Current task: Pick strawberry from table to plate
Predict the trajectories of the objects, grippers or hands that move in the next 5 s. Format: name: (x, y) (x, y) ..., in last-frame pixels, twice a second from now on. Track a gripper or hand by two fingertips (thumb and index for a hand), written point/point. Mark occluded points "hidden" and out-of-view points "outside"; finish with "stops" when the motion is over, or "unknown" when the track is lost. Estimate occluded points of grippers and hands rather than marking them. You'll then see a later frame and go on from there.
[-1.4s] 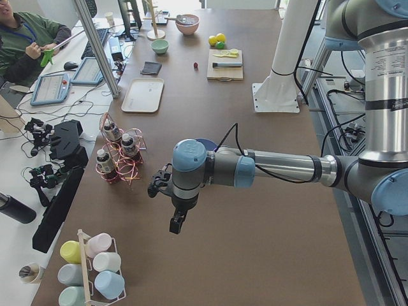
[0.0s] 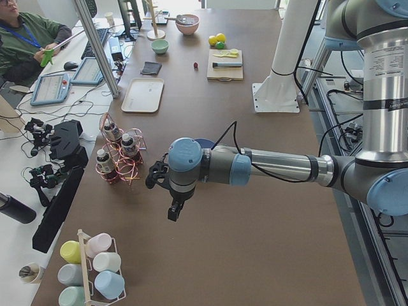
blue plate: (200, 154) (200, 154) (200, 154) (200, 154) (200, 154) (200, 154) (200, 154) (200, 154) (200, 154) (199, 149) (196, 140)
robot's left gripper: (175, 216)/(186, 194) (174, 216)/(184, 194) (174, 215)/(185, 193) (175, 210)/(184, 187) (178, 196)/(185, 175) (183, 187)/(187, 168) (187, 185)/(191, 168) (190, 184)/(194, 167) (193, 184)/(196, 169) (196, 178)/(197, 175) (193, 165)/(194, 164)
robot's right gripper: (199, 1)/outside (199, 1)/outside (198, 1)/outside (198, 1)/outside (198, 2)/outside (196, 3)/outside (194, 6)/(195, 1) (193, 9)/(193, 4) stops

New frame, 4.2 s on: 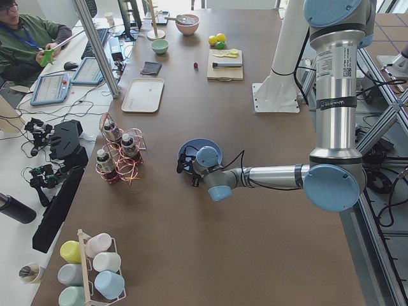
blue plate: (200, 154) (197, 145) (194, 135) (194, 115) (197, 97) (200, 89) (203, 90) stops
robot's left gripper: (194, 183)/(196, 172) (198, 174)/(198, 172) (189, 154)/(189, 153) (185, 131)/(186, 130) (194, 109)/(194, 108) (203, 101)/(203, 100) (205, 103)/(205, 102) (205, 105)/(205, 104) (206, 108)/(205, 100) (205, 110)/(204, 97) (205, 111)/(204, 97)
robot's right gripper: (192, 9)/(193, 5) (192, 9)/(192, 5) (191, 11)/(191, 6) (187, 19)/(188, 14) (184, 30)/(186, 25) (184, 41)/(187, 36) (186, 49)/(189, 43) (188, 52)/(190, 46) (190, 56)/(192, 50) (193, 61)/(195, 54) (194, 65)/(195, 58)

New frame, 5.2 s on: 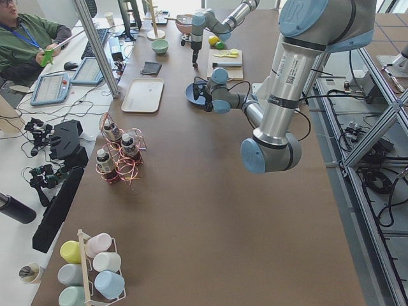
red strawberry: (196, 65) (194, 65) (193, 65) (192, 64) (196, 72) (200, 79) (202, 85) (205, 91) stops
robot's left gripper: (205, 111)/(204, 97) (205, 111)/(204, 97) (205, 112)/(204, 98) (197, 112)/(196, 97) (182, 127)/(187, 114) (174, 141)/(180, 125) (172, 155)/(178, 138) (169, 164)/(177, 147) (168, 167)/(176, 149) (169, 167)/(176, 150) (172, 184)/(181, 167)
robot's right gripper: (193, 66)/(195, 59) (194, 67)/(195, 60) (194, 66)/(194, 64) (191, 65)/(192, 63) (193, 72)/(194, 70) (198, 82)/(199, 80) (200, 90)/(200, 87) (204, 94)/(204, 91) (204, 96)/(205, 92) (202, 92)/(203, 84) (200, 70)/(201, 62)

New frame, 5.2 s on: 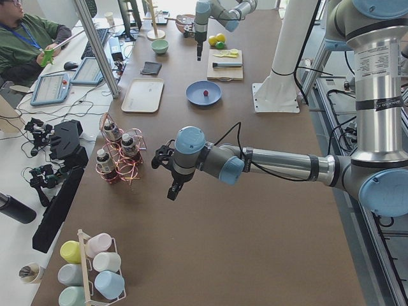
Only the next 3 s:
human hand on the left: (43, 53)/(47, 55) (43, 53)/(47, 55) (43, 53)/(47, 55) (43, 53)/(47, 55) (41, 53)/(45, 55) (35, 42)/(38, 46) (27, 27)/(29, 33)
human hand on the right: (48, 46)/(45, 50) (48, 46)/(45, 50) (48, 46)/(45, 50) (48, 46)/(45, 50) (47, 46)/(42, 50) (45, 31)/(40, 33) (43, 11)/(39, 11)
robot's left gripper: (173, 197)/(184, 178) (170, 211)/(180, 190) (162, 208)/(172, 187) (156, 207)/(167, 186) (158, 210)/(169, 189) (165, 217)/(175, 195) (166, 218)/(175, 197)
robot's right gripper: (198, 60)/(199, 53) (195, 32)/(193, 25) (194, 9)/(192, 3) (197, 0)/outside stops

